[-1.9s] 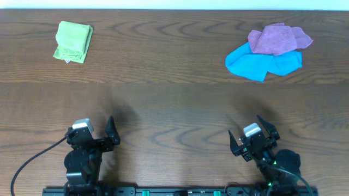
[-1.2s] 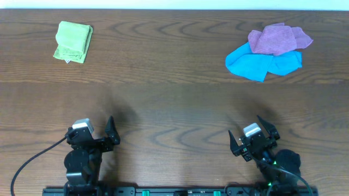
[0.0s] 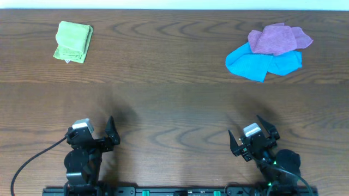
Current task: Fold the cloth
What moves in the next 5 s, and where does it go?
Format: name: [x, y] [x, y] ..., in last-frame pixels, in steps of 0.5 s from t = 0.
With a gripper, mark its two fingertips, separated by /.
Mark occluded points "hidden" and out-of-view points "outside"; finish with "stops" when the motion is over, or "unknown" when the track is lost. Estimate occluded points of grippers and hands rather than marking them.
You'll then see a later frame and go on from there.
blue cloth: [263, 62] [263, 62] [263, 62] [263, 62] [263, 62] [263, 62] [263, 62] [262, 62] [255, 54] [216, 32] [202, 39]
robot's right gripper: [230, 131]/[256, 117] [227, 130]/[253, 114] [246, 104]/[279, 98] [268, 60]/[299, 63] [241, 50]/[262, 49] [249, 64]/[269, 74] [253, 55]/[272, 66] [262, 63]/[262, 63] [237, 38]/[237, 38] outside [198, 16]/[198, 16]

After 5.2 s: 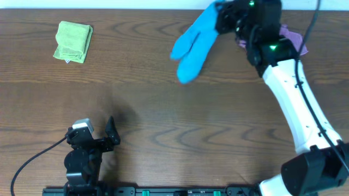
blue cloth: [196, 42] [217, 46] [141, 98] [139, 99] [138, 99] [145, 87] [187, 34] [193, 33] [164, 78] stops
robot's right gripper: [221, 0]/[221, 0] [197, 18]/[198, 18] [144, 78]/[166, 61] [153, 106]/[166, 91] [160, 102]/[160, 102] [138, 72]/[138, 72] outside [135, 70]/[152, 45] [170, 65]/[170, 65] [163, 68]/[163, 68] [167, 82]/[167, 82]

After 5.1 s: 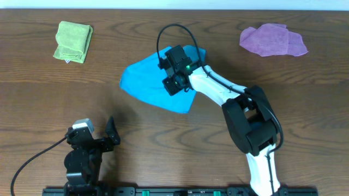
blue cloth: [165, 79] [178, 92] [188, 88] [190, 84] [190, 84] [190, 84] [193, 82] stops
robot's left gripper: [85, 123]/[111, 118] [85, 123]/[111, 118] [85, 123]/[111, 118] [85, 123]/[111, 118] [85, 123]/[111, 118] [85, 123]/[111, 118] [85, 123]/[111, 118] [85, 123]/[111, 118] [85, 123]/[111, 118] [85, 123]/[111, 118] [117, 125]/[132, 121]
robot's right gripper: [171, 87]/[171, 87] [188, 107]/[188, 107] [200, 84]/[200, 84] [202, 82]/[202, 82] [225, 73]/[225, 73] [221, 75]/[221, 75] [220, 54]/[220, 54] [221, 51]/[221, 51] [247, 54]/[247, 54] [263, 133]/[292, 124] [239, 159]/[269, 141]

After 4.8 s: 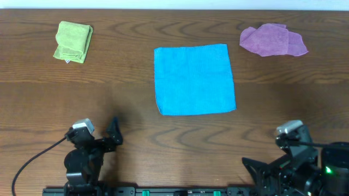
robot's left gripper: [93, 122]/[116, 118] [124, 124]/[133, 119] [136, 118]/[150, 110] [153, 117]/[173, 111] [151, 111]/[171, 103] [156, 113]/[171, 103] [165, 112]/[165, 112] [154, 105]/[154, 105] stops
robot's right gripper: [243, 159]/[274, 142] [236, 142]/[267, 128] [247, 96]/[273, 98] [277, 88]/[296, 96] [268, 84]/[283, 92] [269, 82]/[284, 89] [269, 82]/[284, 89] [251, 93]/[261, 100] [223, 108]/[231, 112] [222, 110]/[230, 115] [220, 114]/[220, 114]

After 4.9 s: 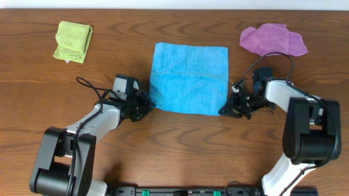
blue cloth: [190, 79] [191, 74] [191, 69] [192, 65] [191, 52] [190, 58] [190, 57] [190, 57] [190, 57] [190, 59] [189, 63]
robot's left gripper: [154, 105]/[155, 105] [157, 97]/[157, 97] [153, 83]/[153, 83] [157, 56]/[157, 55] [154, 34]/[154, 34] [154, 54]/[155, 54] [146, 63]/[154, 56] [153, 49]/[154, 49] [151, 47]/[151, 47] [154, 50]/[155, 49] [158, 57]/[159, 57]
robot's right gripper: [220, 113]/[220, 113] [231, 97]/[231, 97] [230, 73]/[230, 73] [229, 60]/[229, 60] [228, 37]/[228, 37] [227, 55]/[227, 55] [227, 49]/[235, 55] [223, 39]/[223, 39] [222, 55]/[222, 55] [221, 66]/[221, 66] [221, 66]/[221, 66]

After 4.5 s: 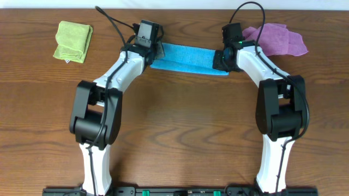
blue cloth: [190, 59] [189, 63] [189, 67] [189, 68] [189, 69] [189, 69] [188, 70] [215, 71] [204, 71] [199, 71] [199, 71]
robot's left gripper: [154, 50]/[155, 49] [158, 57]/[159, 57] [157, 67]/[157, 67] [156, 69]/[157, 69] [156, 69]/[157, 69] [156, 69]/[156, 69] [155, 70]/[155, 70] [128, 50]/[128, 50] [127, 52]/[128, 52] stops
robot's right gripper: [221, 66]/[221, 66] [221, 66]/[221, 66] [220, 71]/[222, 71] [251, 32]/[270, 38] [222, 67]/[231, 73] [223, 64]/[234, 71] [219, 70]/[219, 71] [250, 64]/[250, 64] [199, 62]/[199, 62] [198, 64]/[198, 64] [172, 72]/[179, 71]

